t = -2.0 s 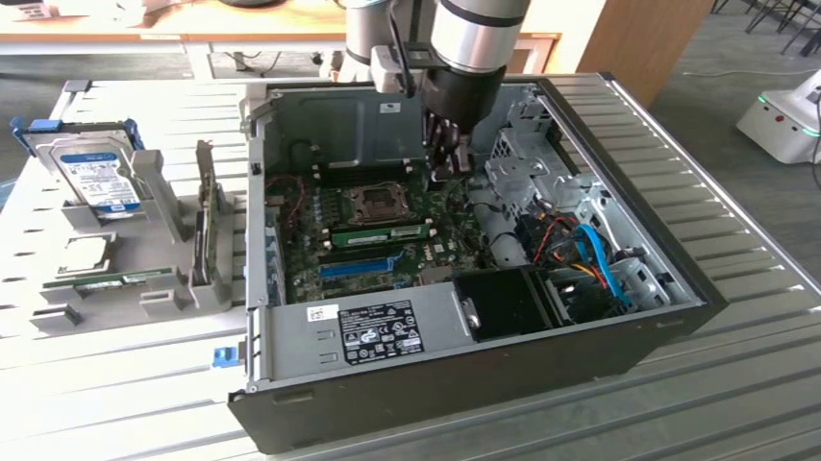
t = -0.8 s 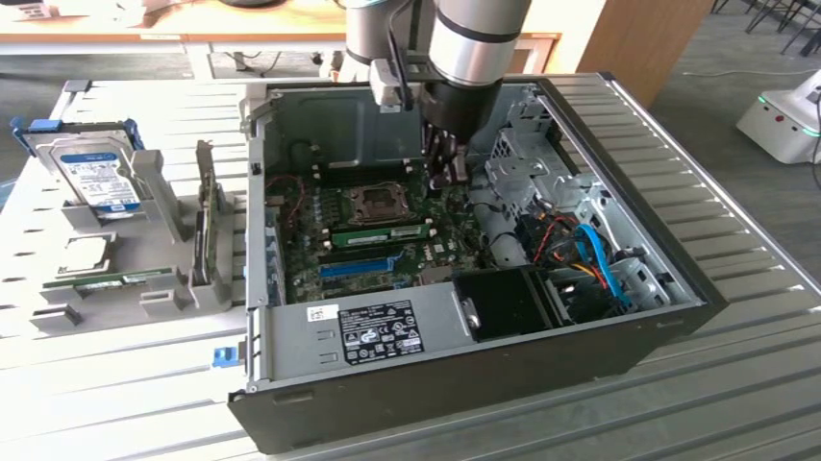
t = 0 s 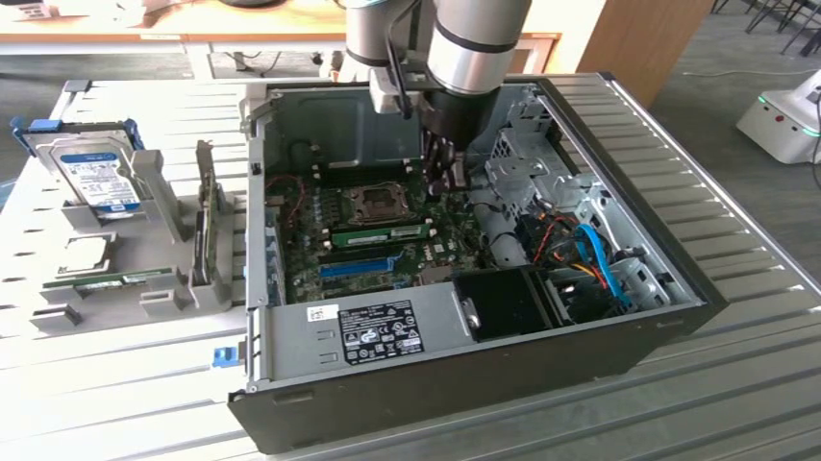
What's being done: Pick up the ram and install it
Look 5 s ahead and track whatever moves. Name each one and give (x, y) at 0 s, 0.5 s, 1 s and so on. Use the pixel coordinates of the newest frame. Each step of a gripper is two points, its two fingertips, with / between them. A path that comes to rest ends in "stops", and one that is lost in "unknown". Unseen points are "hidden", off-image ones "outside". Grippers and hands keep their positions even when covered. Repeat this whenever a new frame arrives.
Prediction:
black robot gripper: (434, 195)/(462, 191) (433, 199)/(460, 195) (433, 203)/(458, 199) (432, 206)/(457, 202) (431, 209)/(455, 205) (430, 211)/(454, 207) (430, 214)/(452, 210) stops

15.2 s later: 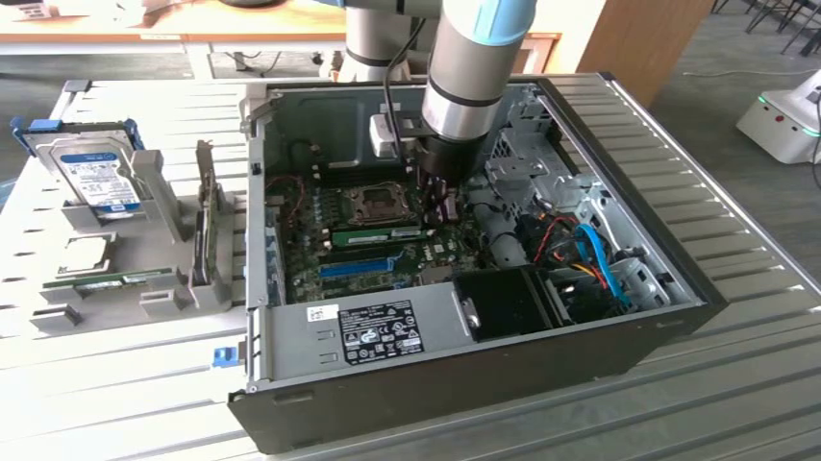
black robot gripper: (428, 227)/(444, 224) (429, 223)/(445, 221) (429, 221)/(444, 218) (427, 219)/(442, 216) (425, 217)/(441, 214) (423, 215)/(439, 212) (415, 214)/(431, 211) (400, 215)/(415, 213) (386, 217)/(402, 214) (373, 219)/(389, 216) (367, 219)/(383, 217)

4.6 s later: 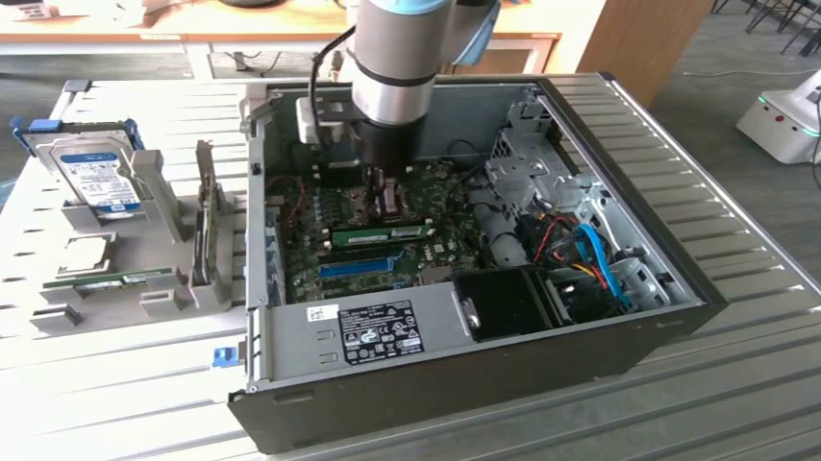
black robot gripper: (371, 219)/(386, 216) (366, 220)/(382, 217) (362, 220)/(377, 218) (359, 221)/(374, 218) (356, 221)/(371, 219) (354, 222)/(369, 220) (354, 224)/(369, 221) stops

